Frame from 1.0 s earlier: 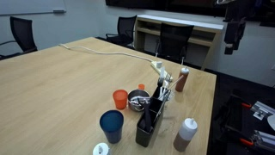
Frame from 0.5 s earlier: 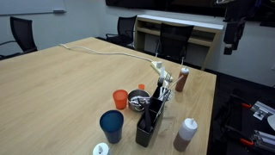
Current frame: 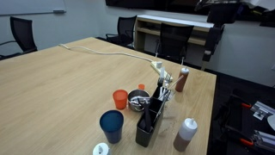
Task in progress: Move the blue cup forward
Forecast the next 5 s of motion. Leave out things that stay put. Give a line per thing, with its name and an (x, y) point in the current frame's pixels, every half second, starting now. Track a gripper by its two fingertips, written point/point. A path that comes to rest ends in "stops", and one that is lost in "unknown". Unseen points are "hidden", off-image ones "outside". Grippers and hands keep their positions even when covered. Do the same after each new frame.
blue plastic cup: (112, 126) (112, 126) (112, 126) (112, 126) (112, 126) (112, 126) (112, 126) (112, 126) (110, 125) (108, 123) (106, 100)
gripper: (209, 54)/(205, 60) (186, 66)/(184, 78) (184, 67)/(182, 78) (170, 68)/(168, 80) (139, 81)/(134, 95) (120, 94)/(114, 110) (113, 103)/(107, 120) (114, 108)/(110, 122) (112, 113)/(110, 118) (111, 113)/(111, 114) (105, 91)/(105, 91)

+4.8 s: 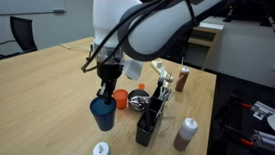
blue plastic cup: (104, 113) (111, 80) (156, 54) (207, 58) (214, 84) (206, 93) (191, 95) (189, 101) (192, 104) stops
gripper: (108, 103)/(107, 104) (111, 70)/(110, 70) (157, 43)/(157, 44) (209, 47)/(209, 47) (224, 78)/(223, 79) (211, 86)/(210, 86) (195, 90)/(194, 90) (188, 97)/(188, 97) (197, 98)/(196, 99) (196, 95)/(195, 96) (195, 88)/(190, 93)

